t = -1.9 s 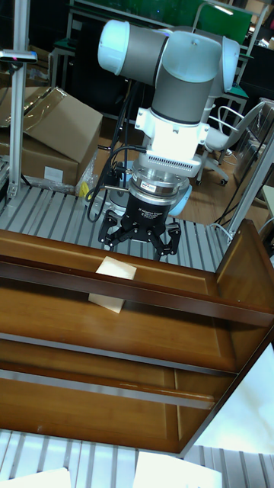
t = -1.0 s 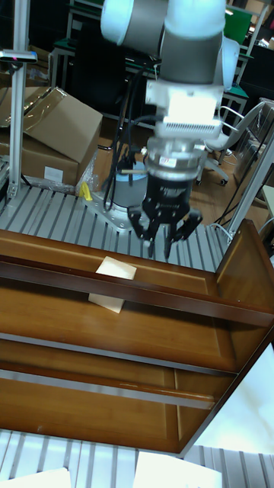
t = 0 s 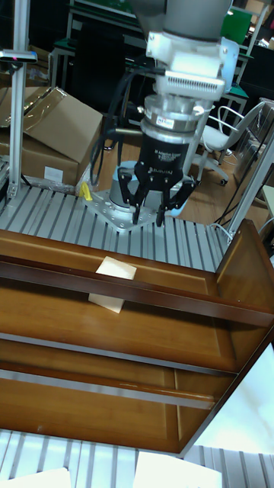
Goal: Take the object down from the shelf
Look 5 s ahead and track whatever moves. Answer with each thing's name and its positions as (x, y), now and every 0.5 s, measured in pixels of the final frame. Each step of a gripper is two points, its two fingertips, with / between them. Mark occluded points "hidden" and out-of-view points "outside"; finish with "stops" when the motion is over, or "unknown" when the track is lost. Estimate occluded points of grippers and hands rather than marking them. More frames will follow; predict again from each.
black two-finger gripper: (135, 224)/(159, 226) (126, 220)/(153, 224) (109, 220)/(147, 226) (94, 223)/(143, 231) (88, 233)/(138, 241) (85, 236)/(136, 245) (85, 239)/(137, 249) (85, 245)/(138, 255) (84, 253)/(139, 261) (85, 256)/(140, 264) (85, 258)/(145, 267)

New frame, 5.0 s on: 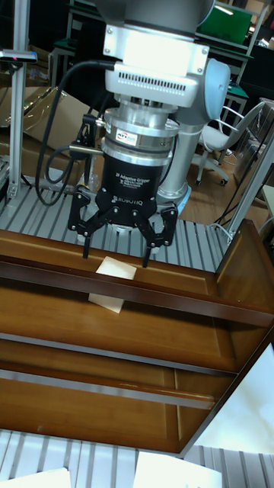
light wooden block: (113, 284) (113, 284) (114, 280) (119, 256) (124, 232) (123, 238) (123, 244) (122, 249) hidden hidden hidden
black two-finger gripper: (85, 258)/(145, 267) (86, 265)/(143, 275) (89, 270)/(141, 279) (97, 252)/(141, 259) (105, 234)/(142, 240) (106, 241)/(140, 246) (106, 248)/(138, 252) (106, 257)/(135, 260) (105, 273)/(132, 277) (104, 286)/(129, 289) (103, 296)/(127, 299)

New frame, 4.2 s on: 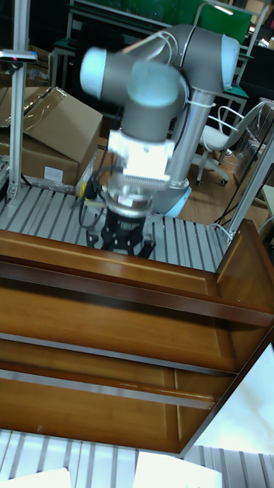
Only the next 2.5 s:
black two-finger gripper: (104, 280)/(130, 283) (103, 290)/(128, 293) (102, 300)/(126, 304) (101, 311)/(125, 314) (95, 300)/(126, 305) (91, 294)/(127, 299)

